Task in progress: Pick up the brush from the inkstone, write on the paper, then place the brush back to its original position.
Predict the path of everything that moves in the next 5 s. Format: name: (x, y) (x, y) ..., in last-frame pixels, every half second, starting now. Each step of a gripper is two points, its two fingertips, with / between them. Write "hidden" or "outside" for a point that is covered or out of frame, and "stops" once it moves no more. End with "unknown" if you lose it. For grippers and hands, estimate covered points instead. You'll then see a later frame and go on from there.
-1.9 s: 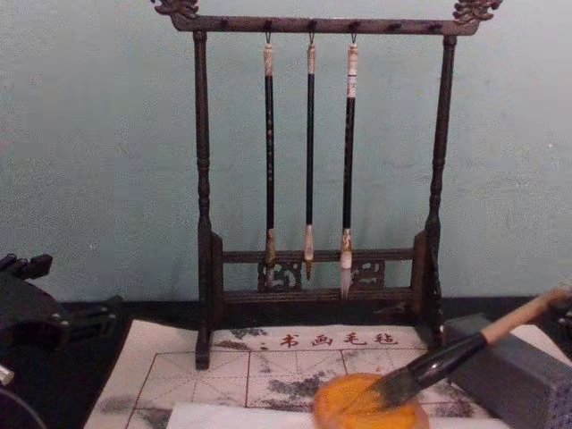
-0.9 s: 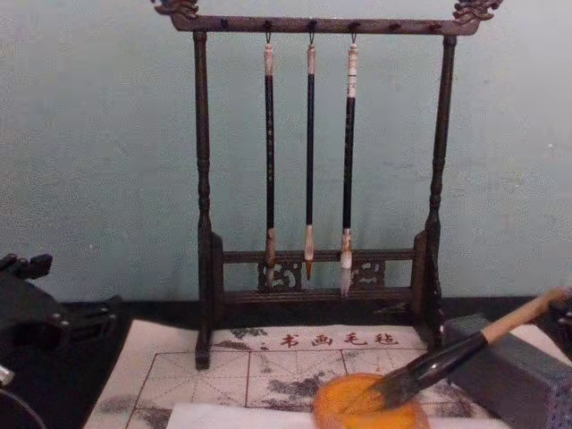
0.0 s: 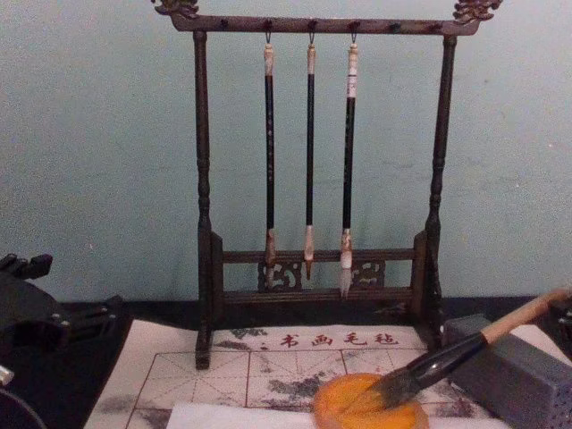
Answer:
right gripper: (564, 325)/(551, 304) outside outside outside (570, 313)/(538, 278) (570, 310)/(533, 276) (570, 305)/(527, 274) (570, 302)/(533, 272) (570, 298)/(539, 268) (570, 296)/(534, 266) (570, 296)/(533, 266)

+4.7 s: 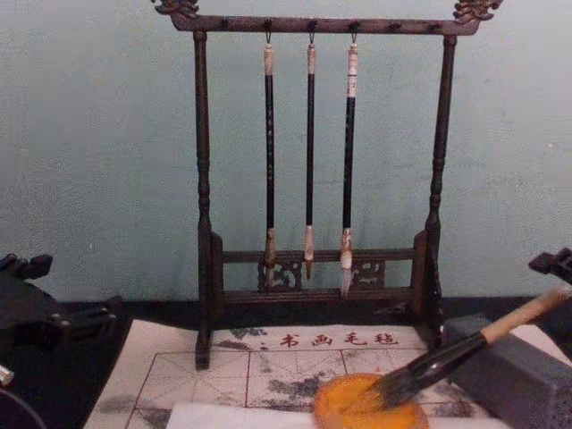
large calligraphy brush with wooden handle: (456, 352) (456, 352) (456, 352) (456, 351) (456, 351) (462, 333) (465, 300) (471, 294) (470, 302) (458, 307) (445, 310)
right gripper: (570, 295)/(533, 265) (570, 297)/(533, 267) (561, 292)/(538, 280) (546, 289)/(549, 294) (546, 288)/(549, 293) (557, 271)/(560, 278) (564, 229)/(569, 236) (562, 208)/(567, 215) (556, 202)/(562, 210) (537, 205)/(544, 213) (517, 209)/(524, 217)

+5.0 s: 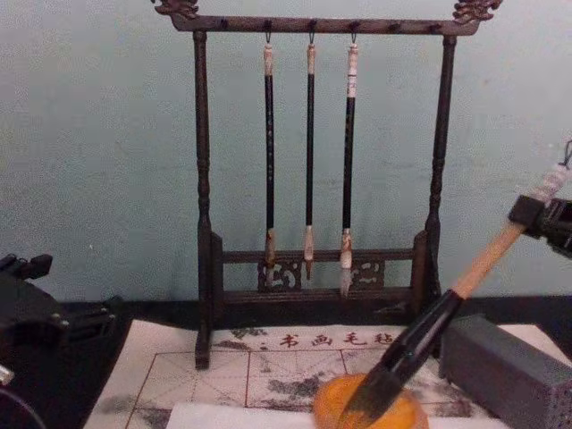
large calligraphy brush with wooden handle: (445, 310) (407, 321) (372, 336) (345, 348) (341, 363) (345, 369) (355, 372) (372, 369) (390, 367) (405, 364) (403, 349)
right gripper: (517, 209)/(524, 217) (474, 219)/(481, 226) (431, 231)/(438, 238) (401, 241)/(408, 248) (391, 257)/(399, 264) (396, 265)/(403, 271) (406, 269)/(413, 275) (425, 268)/(432, 274) (444, 266)/(451, 272) (459, 263)/(466, 270) (465, 248)/(472, 255)

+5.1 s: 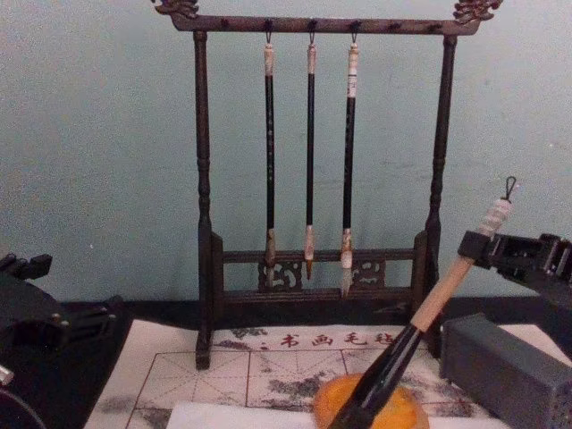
large calligraphy brush with wooden handle: (402, 346) (405, 327) (406, 323) (419, 314) (442, 306) (457, 311) (458, 321) (457, 333) (456, 340) (456, 344) (456, 346)
right gripper: (466, 244)/(473, 251) (472, 230)/(479, 238) (473, 228)/(480, 236) (488, 223)/(494, 231) (513, 224)/(519, 232) (529, 235)/(535, 243) (531, 249)/(536, 256) (532, 264)/(536, 272) (532, 276)/(537, 283) (533, 284)/(538, 291) (534, 288)/(538, 294)

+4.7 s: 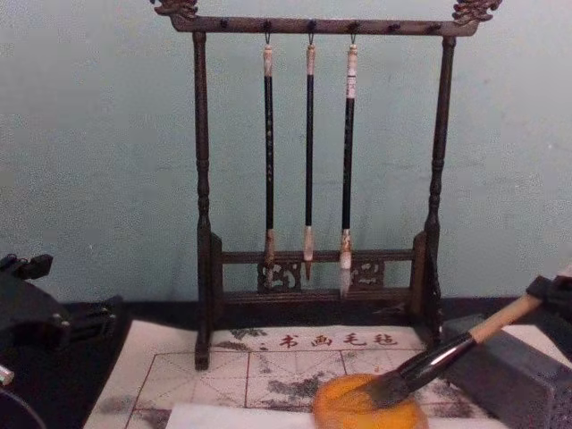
right gripper: (534, 287)/(538, 294) (534, 288)/(538, 295) (541, 291)/(534, 292) (560, 298)/(524, 284) (570, 302)/(521, 273) (570, 296)/(526, 266) outside outside outside outside outside

